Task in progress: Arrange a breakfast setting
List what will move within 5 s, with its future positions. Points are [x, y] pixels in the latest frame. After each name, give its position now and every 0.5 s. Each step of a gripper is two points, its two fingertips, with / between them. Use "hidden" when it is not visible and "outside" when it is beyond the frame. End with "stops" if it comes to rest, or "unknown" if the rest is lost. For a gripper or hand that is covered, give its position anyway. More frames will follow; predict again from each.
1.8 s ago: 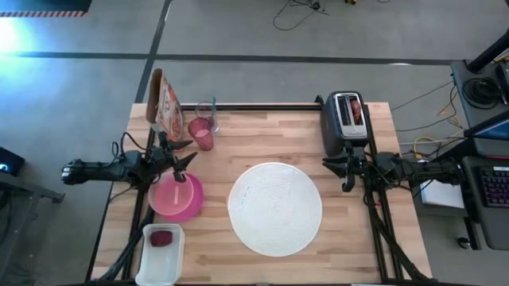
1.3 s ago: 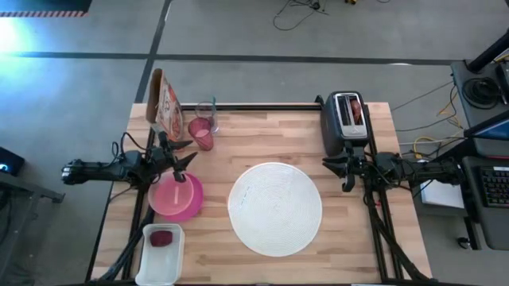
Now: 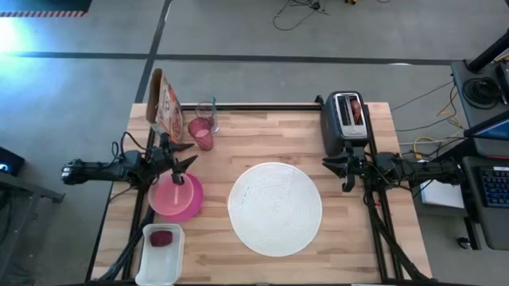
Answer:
white round placemat: [275, 209] [275, 209] [275, 209] [275, 209] [275, 209] [275, 209] [275, 209] [275, 207] [275, 205] [273, 202] [264, 193]
robot's left gripper: [195, 145]/[198, 155] [200, 149]/[202, 157] [206, 161]/[210, 167] [210, 167]/[215, 174] [228, 175]/[233, 183] [247, 186]/[250, 195] [261, 196]/[263, 206] [266, 200]/[267, 210] [263, 198]/[265, 208] [259, 192]/[262, 201] [249, 184]/[252, 193]

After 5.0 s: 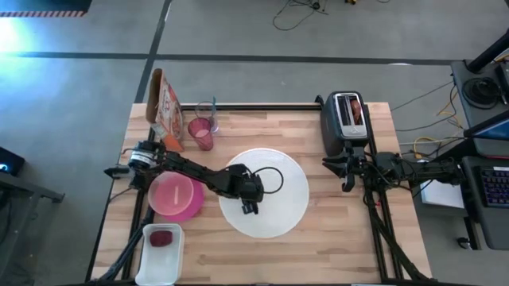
translucent peach bowl: [171, 193] [171, 193] [171, 193] [171, 193] [171, 193] [172, 193] [176, 189] [192, 187] [226, 184] [247, 185] [265, 186]
robot's left gripper: [249, 184]/[252, 193] [251, 182]/[254, 191] [229, 183]/[233, 192] [190, 191]/[200, 202] [183, 195]/[193, 206] [187, 199]/[193, 205] [189, 203]/[189, 203] [205, 205]/[205, 205] [229, 208]/[229, 208] [246, 209]/[246, 209] [262, 208]/[262, 208]

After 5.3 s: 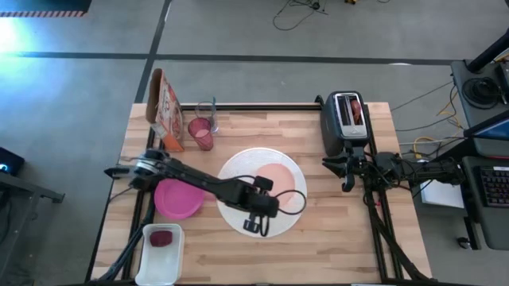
magenta plate: [179, 195] [179, 195] [179, 195] [179, 195] [179, 195] [179, 195] [183, 193] [188, 191] [203, 190] [223, 191] [236, 193]
robot's left gripper: [268, 206]/[268, 206] [274, 208]/[274, 208] [275, 209]/[274, 210] [273, 203]/[271, 210] [237, 197]/[238, 203] [203, 205]/[206, 210] [195, 203]/[199, 208] [198, 204]/[200, 208] [210, 210]/[210, 210] [222, 213]/[222, 214] [229, 214]/[228, 215]

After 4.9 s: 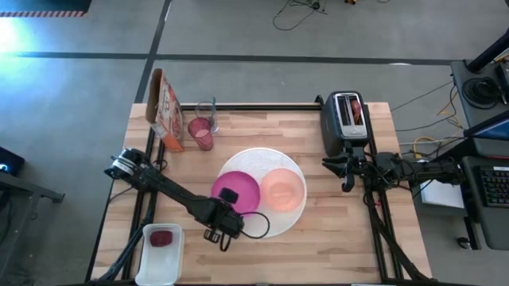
pink plastic cup: [201, 133] [201, 133] [201, 133] [201, 133] [201, 133] hidden hidden [202, 133] [206, 134] [222, 136] [232, 143]
robot's left gripper: [228, 215]/[227, 216] [229, 212]/[228, 214] [228, 196]/[227, 205] [213, 165]/[214, 174] [212, 143]/[214, 151] [204, 131]/[208, 138] [204, 133]/[207, 140] [205, 138]/[205, 138] [211, 143]/[211, 143] [221, 142]/[221, 142] [228, 151]/[228, 151]

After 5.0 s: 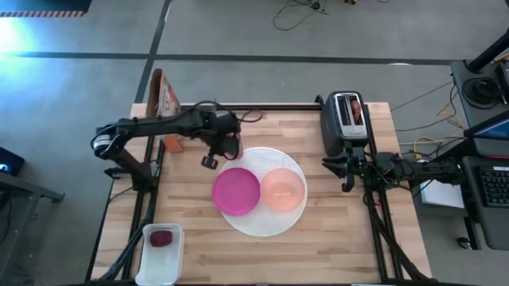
pink plastic cup: [231, 143] [243, 145] [248, 151] [253, 153] stops
robot's left gripper: [227, 150]/[227, 150] [238, 151]/[238, 151] [242, 158]/[242, 158] [245, 158]/[245, 158] [246, 158]/[246, 158] [244, 156]/[244, 156] [247, 153]/[245, 155] [248, 152]/[245, 155] [230, 170]/[228, 173] [209, 201]/[207, 205] [188, 223]/[187, 227]

